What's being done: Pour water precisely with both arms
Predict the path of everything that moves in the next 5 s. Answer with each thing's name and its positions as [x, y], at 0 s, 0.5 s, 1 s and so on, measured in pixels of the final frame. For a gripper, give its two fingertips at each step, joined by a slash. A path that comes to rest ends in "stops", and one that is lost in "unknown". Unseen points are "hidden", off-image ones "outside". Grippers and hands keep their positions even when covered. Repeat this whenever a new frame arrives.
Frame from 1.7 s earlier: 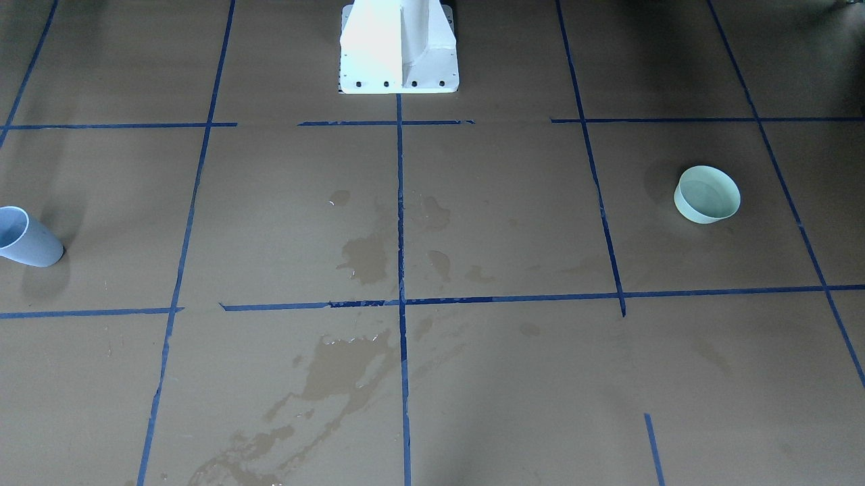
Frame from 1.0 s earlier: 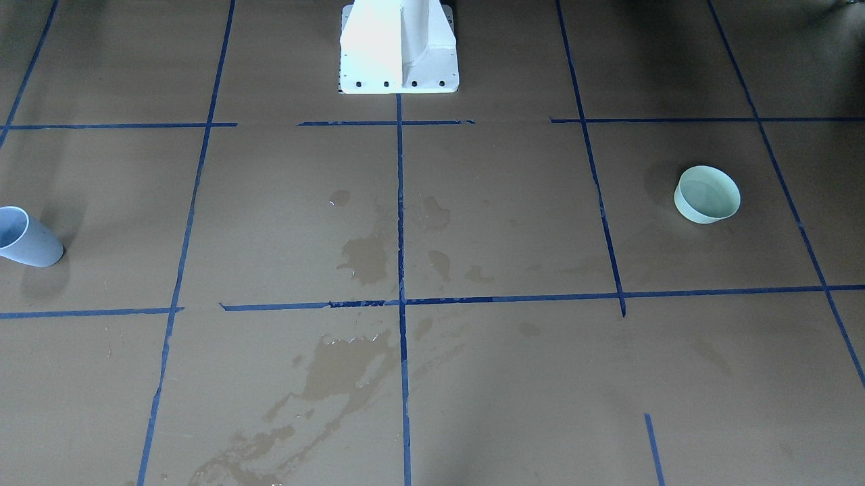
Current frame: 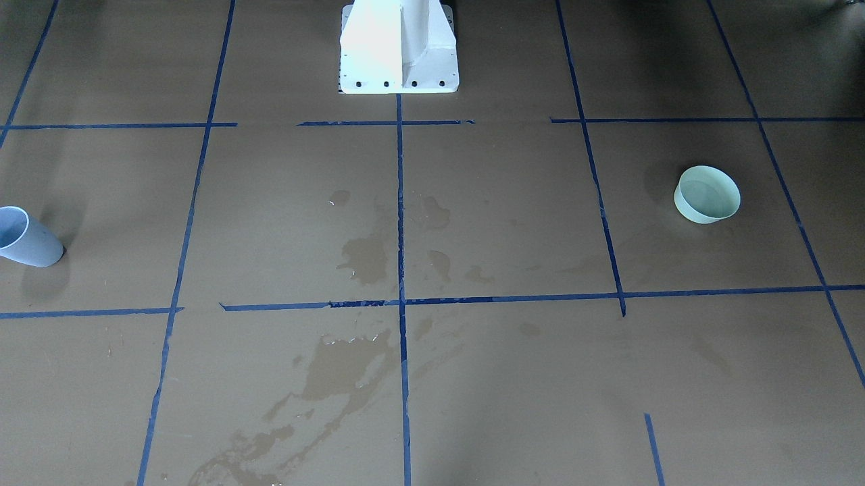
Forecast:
pale green bowl: [707, 194] [707, 194] [707, 194] [707, 194] [701, 196] [693, 200] [684, 203] [624, 196] [557, 192] [487, 205] [418, 219]
robot's left gripper: outside outside/[834, 128] [816, 163]/[774, 161] [772, 183]/[734, 184] [753, 193]/[718, 194] [732, 198]/[726, 198] [710, 204]/[709, 204] [633, 196]/[631, 196] [528, 199]/[527, 199] [462, 218]/[461, 217] [438, 224]/[436, 224]

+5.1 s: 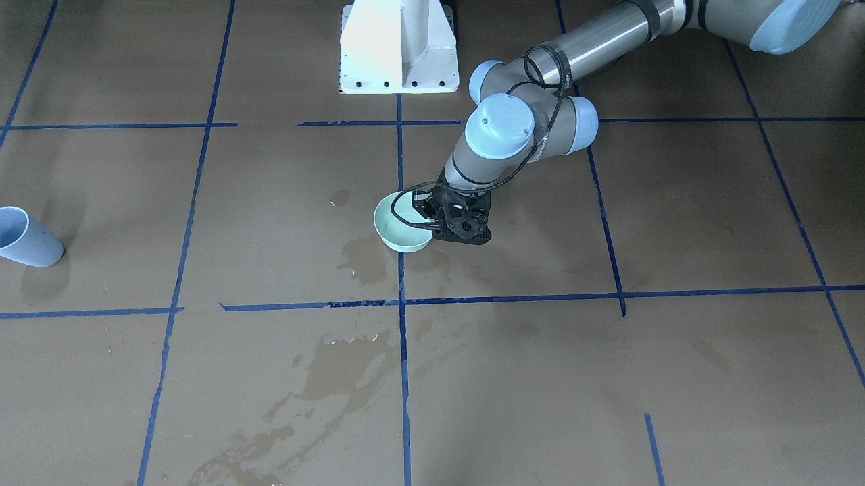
robot's left gripper: [436, 224]/[434, 223] [433, 224]/[428, 223] [433, 224]/[423, 222] [440, 224]/[413, 219] [442, 220]/[403, 213] [451, 216]/[407, 208] [458, 216]/[413, 208] [460, 216]/[414, 208] [462, 215]/[416, 207] stops
robot's right gripper: outside outside outside outside outside outside [21, 150]/outside [24, 162]/outside [16, 166]/outside [9, 172]/outside [6, 179]/outside

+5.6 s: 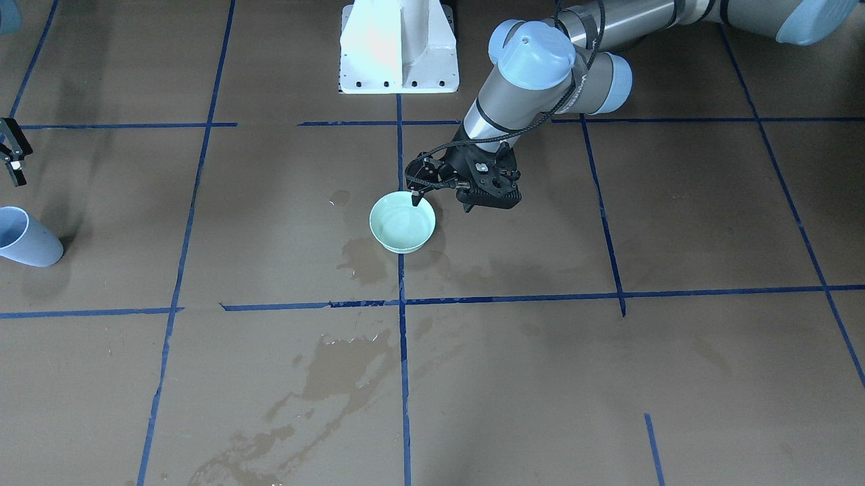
robot's right gripper: [22, 188]/outside [32, 196]/outside [45, 198]/outside [47, 206]/outside [52, 215]/outside [58, 219]/[3, 222] [64, 221]/[9, 225] [55, 225]/outside [57, 237]/[1, 239] [51, 241]/outside [46, 244]/outside

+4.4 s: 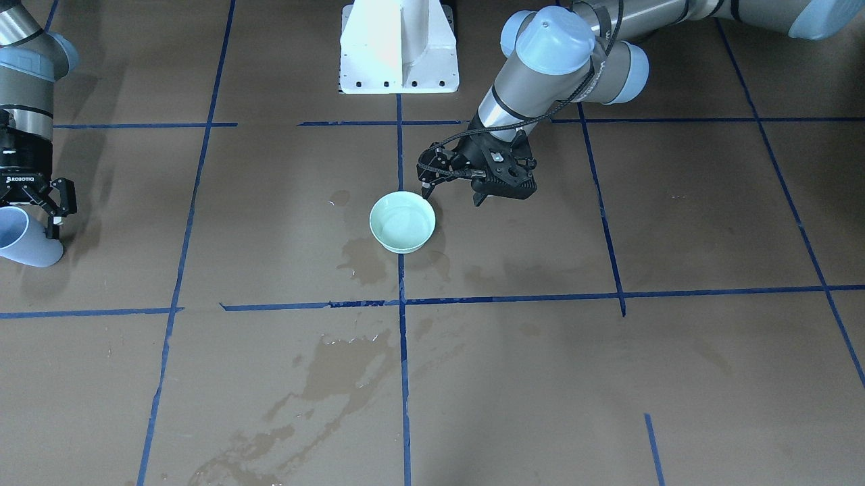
light blue cup: [26, 236] [26, 236] [27, 241] [29, 249] [78, 253] [159, 249] [246, 232] [317, 216] [327, 212] [337, 207] [340, 206]
robot's left gripper: [473, 201]/[426, 194] [473, 201]/[426, 194] [472, 201]/[425, 194] [472, 200]/[425, 192] [473, 199]/[426, 191] [474, 199]/[427, 191] [479, 202]/[432, 195] [492, 199]/[443, 190] [499, 197]/[449, 187] stops
robot's right gripper: [52, 241]/outside [46, 244]/outside [54, 250]/[1, 252] [56, 262]/[4, 265] [98, 269]/[45, 278] [197, 262]/[144, 275] [314, 240]/[266, 253] [354, 227]/[310, 238] [358, 223]/[320, 230] [360, 218]/[329, 224] [360, 218]/[335, 221]

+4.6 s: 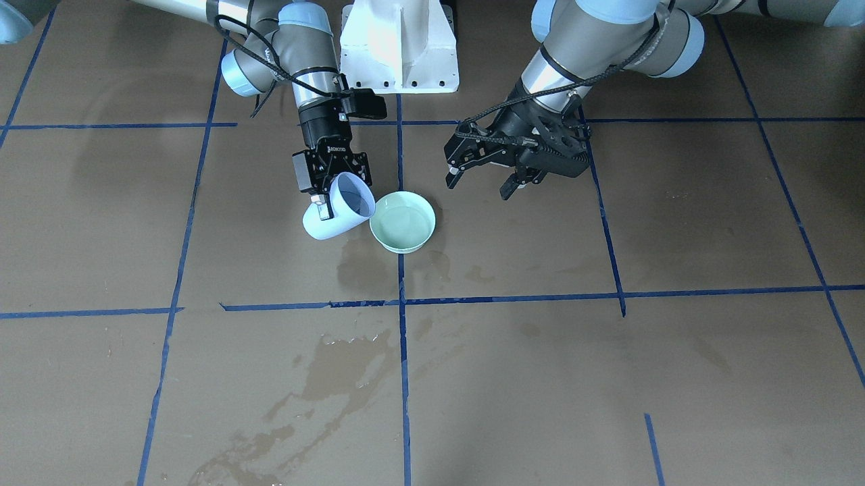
light blue cup: [339, 207] [340, 206] [340, 206] [341, 205] [344, 203] [347, 201] [341, 197] [328, 192] [246, 193] [153, 194] [71, 196]
robot's right gripper: [360, 218]/[330, 223] [360, 218]/[336, 221] [358, 217]/[340, 219] [358, 217]/[343, 218] [358, 216]/[345, 217] [367, 213]/[349, 213] [376, 207]/[345, 211] [358, 205]/[316, 213] [272, 206]/[227, 215] [166, 211]/[120, 217] [74, 211]/[28, 212]

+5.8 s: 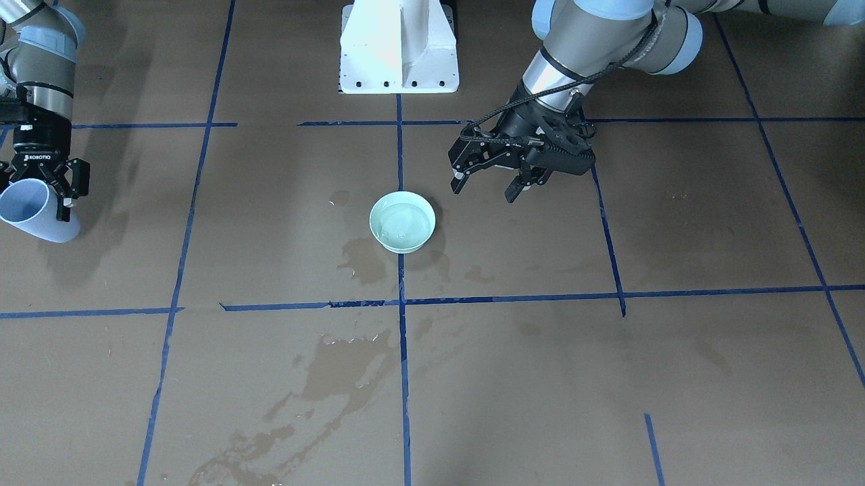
light blue cup: [38, 211] [50, 215] [55, 217] [60, 219] stops
robot's right gripper: [63, 223]/[19, 223] [75, 227]/[31, 228] [77, 227]/[33, 228] [86, 230]/[42, 232] [86, 231]/[43, 233] [90, 228]/[38, 230] [88, 227]/[36, 229] [82, 222]/[28, 224] [74, 219]/[18, 221] [64, 220]/[4, 222] [26, 240]/outside

